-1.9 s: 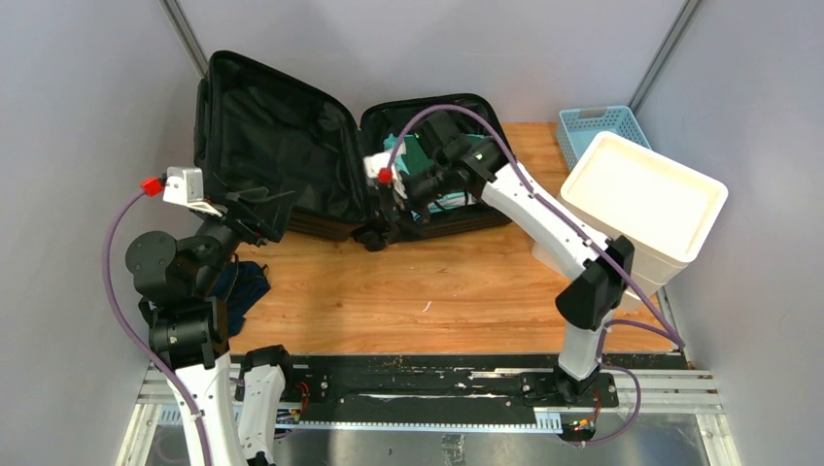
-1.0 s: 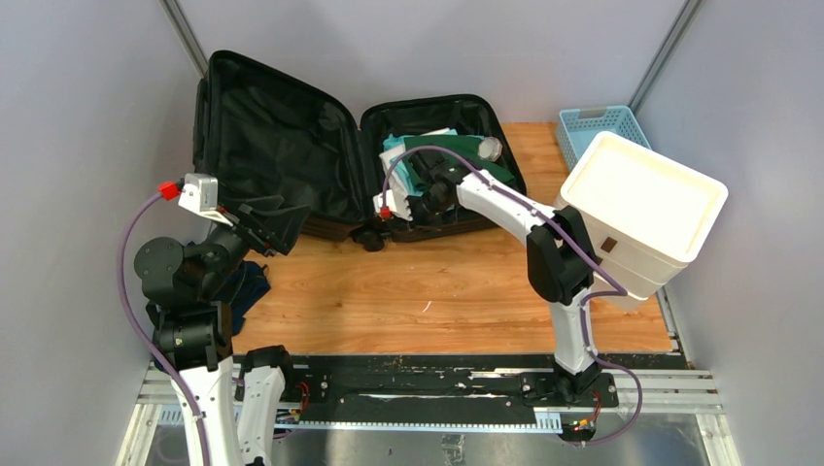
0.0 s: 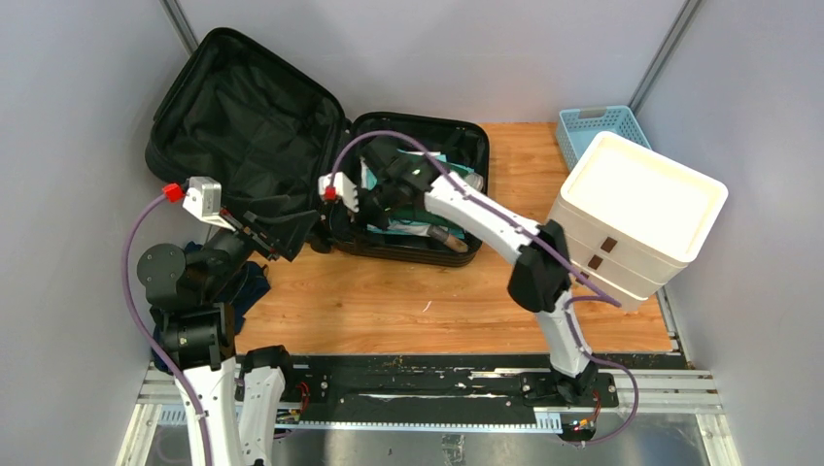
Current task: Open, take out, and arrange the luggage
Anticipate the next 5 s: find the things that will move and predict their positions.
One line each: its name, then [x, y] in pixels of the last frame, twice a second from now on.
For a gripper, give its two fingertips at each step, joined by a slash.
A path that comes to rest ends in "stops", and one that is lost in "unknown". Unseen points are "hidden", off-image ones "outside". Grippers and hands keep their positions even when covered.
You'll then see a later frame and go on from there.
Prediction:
white drawer unit: [631, 219] [631, 219] [631, 219] [631, 219] [631, 219] [631, 219] [631, 219] [631, 219] [635, 221] [654, 250] [673, 239]
robot's left gripper: [290, 195]/[317, 209] [319, 205]/[340, 216] [352, 219]/[380, 239] [338, 227]/[369, 248] stops
robot's right gripper: [356, 249]/[354, 223] [468, 232]/[469, 197] [540, 184]/[564, 165] [561, 186]/[586, 172] [577, 213]/[595, 201] [579, 212]/[597, 200] [579, 207]/[597, 194] [575, 226]/[591, 192] [589, 206]/[589, 205] [607, 218]/[608, 217] [619, 188]/[639, 182]

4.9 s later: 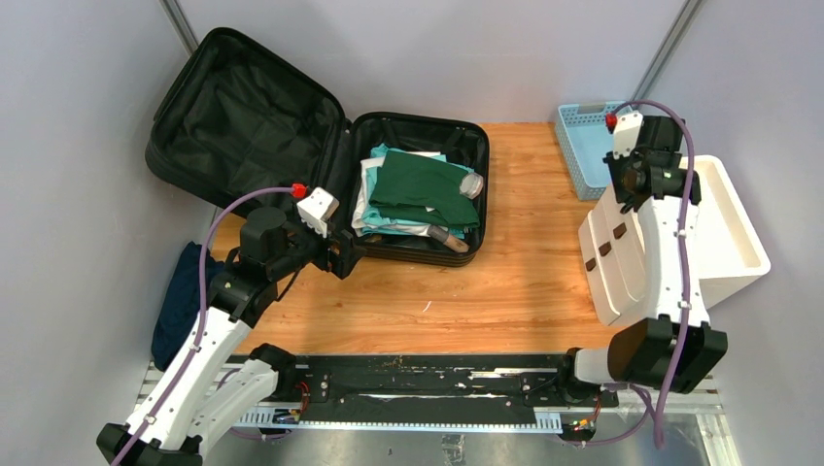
dark green garment: [422, 187] [422, 187] [423, 188] [424, 189] [426, 191] [428, 190] [433, 186] [433, 187] [434, 189] [432, 184] [425, 170]
robot's left gripper: [335, 227]/[365, 249] [333, 226]/[364, 248] [314, 222]/[350, 240] [304, 219]/[342, 235] [304, 219]/[342, 235] [306, 218]/[345, 232] [354, 206]/[374, 190] [384, 196]/[392, 164] [397, 182]/[401, 162] [410, 164]/[410, 163] [424, 150]/[424, 150]
robot's right gripper: [624, 190]/[633, 188] [551, 165]/[577, 137] [418, 213]/[418, 183] [387, 221]/[389, 195] [389, 209]/[389, 206] [391, 198]/[391, 198] [404, 183]/[404, 183] [408, 187]/[408, 187] [409, 190]/[409, 190] [417, 203]/[417, 190] [461, 188]/[462, 162]

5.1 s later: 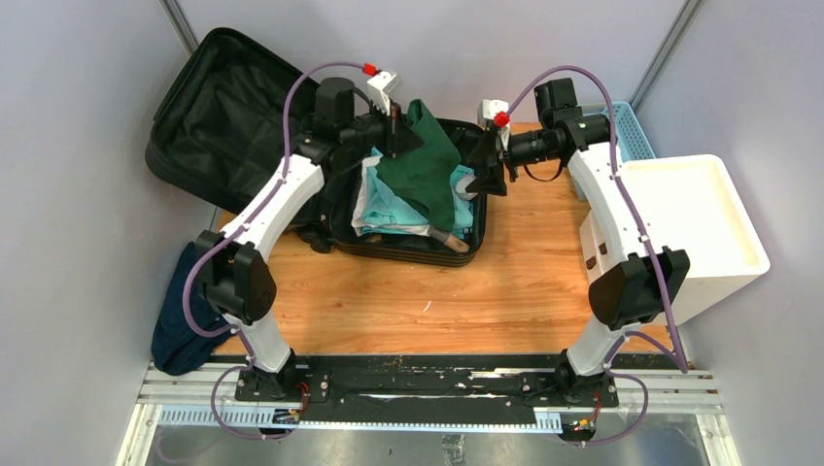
dark green garment: [422, 165] [413, 175] [414, 198] [412, 204] [442, 197] [493, 182] [545, 166] [566, 157] [575, 151] [576, 142] [577, 124]
robot's left gripper: [422, 141]/[423, 141] [415, 157]/[415, 158] [410, 175]/[411, 176] [410, 179]/[410, 180] [410, 180]/[410, 181] [398, 151]/[418, 181] [336, 207]/[368, 237] [329, 213]/[362, 242] stops
robot's right gripper: [465, 189]/[465, 161] [470, 179]/[468, 143] [455, 196]/[454, 168] [434, 210]/[431, 190] [429, 193]/[429, 192] [473, 157]/[474, 157] [550, 134]/[550, 134] [589, 122]/[590, 121] [595, 115]/[596, 114] [597, 104]/[598, 103] [599, 84]/[599, 83]

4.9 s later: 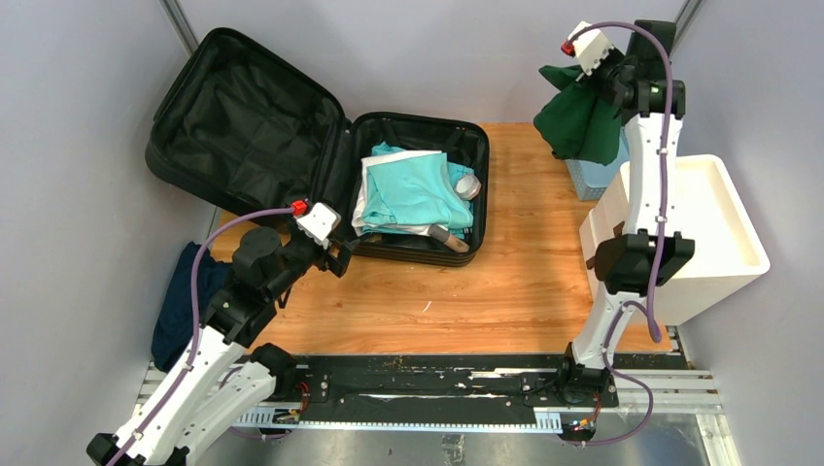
dark green garment: [578, 118] [574, 147] [580, 148] [576, 147] [575, 149] [567, 161] [536, 173] [560, 146] [557, 158] [553, 167] [553, 168]
light blue basket: [606, 149] [606, 149] [607, 149] [609, 149] [608, 150] [595, 160] [548, 175] [555, 173] stops
robot's left gripper: [324, 212]/[359, 238] [324, 211]/[358, 238] [325, 212]/[359, 238] [325, 212]/[359, 238] [324, 212]/[359, 238] [324, 212]/[358, 237] [323, 211]/[357, 237] [323, 211]/[357, 237] [401, 218]/[419, 248] [495, 194]/[509, 220] [524, 187]/[526, 193]
robot's right gripper: [602, 80]/[602, 79] [596, 116]/[596, 115] [622, 115]/[623, 114] [619, 124]/[622, 118] [607, 135]/[607, 134] [573, 163]/[574, 162] [554, 149]/[555, 149] [578, 107]/[578, 106] [570, 126]/[571, 125] [566, 131]/[566, 130] [565, 133]/[566, 132]

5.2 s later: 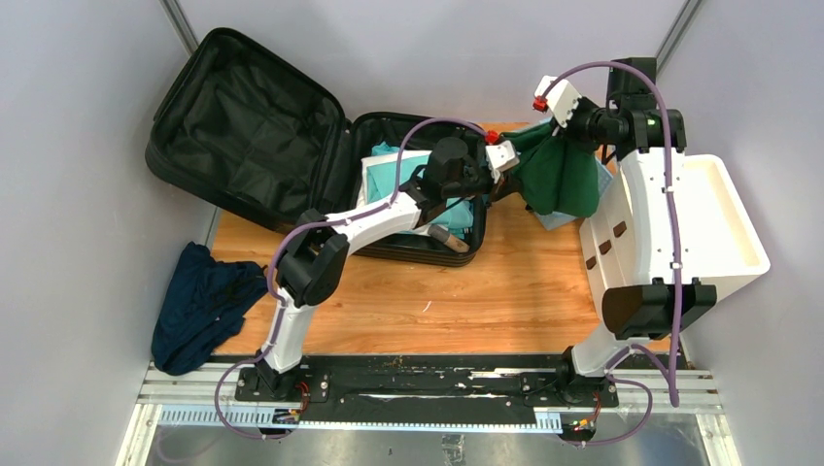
dark green garment: [554, 169] [556, 167] [559, 165] [556, 161] [555, 162] [557, 163] [561, 167] [558, 174] [550, 175] [548, 161] [555, 137]
robot's left gripper: [523, 188]/[523, 188] [505, 168]/[505, 168] [513, 142]/[518, 147] [498, 163]/[508, 189] [521, 158]/[528, 174] [519, 163]/[519, 163] [513, 138]/[513, 138] [510, 151]/[510, 151] [514, 150]/[514, 150] [512, 138]/[512, 138] [517, 111]/[517, 111]
robot's right gripper: [565, 134]/[565, 133] [567, 135]/[568, 134] [567, 128]/[567, 127] [566, 125]/[567, 124] [566, 124]/[566, 123] [574, 128]/[574, 126] [582, 125]/[582, 124] [581, 145]/[582, 144] [566, 138]/[566, 137] [562, 126]/[563, 126] [581, 94]/[581, 93]

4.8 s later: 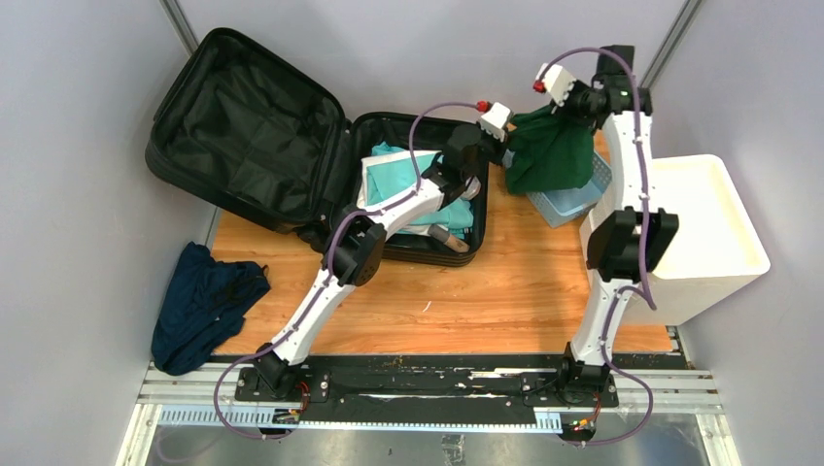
dark green garment: [548, 152] [559, 133] [561, 147] [559, 157] [554, 159] [551, 157] [563, 149] [556, 160] [552, 157] [548, 152] [559, 162]
robot's left gripper: [512, 135]/[512, 135] [520, 101]/[520, 101] [527, 111]/[527, 111] [512, 135]/[512, 135] [510, 130]/[510, 130] [511, 133]/[511, 133] [523, 113]/[523, 113] [522, 130]/[522, 130] [516, 117]/[517, 117] [501, 112]/[513, 115] [489, 116]/[501, 120]
robot's right gripper: [571, 114]/[571, 113] [584, 100]/[584, 99] [585, 116]/[586, 115] [571, 134]/[571, 133] [563, 126]/[564, 125] [561, 129]/[562, 129] [585, 111]/[586, 110] [578, 140]/[579, 139] [569, 136]/[570, 135] [566, 146]/[567, 146] [585, 147]/[590, 144]

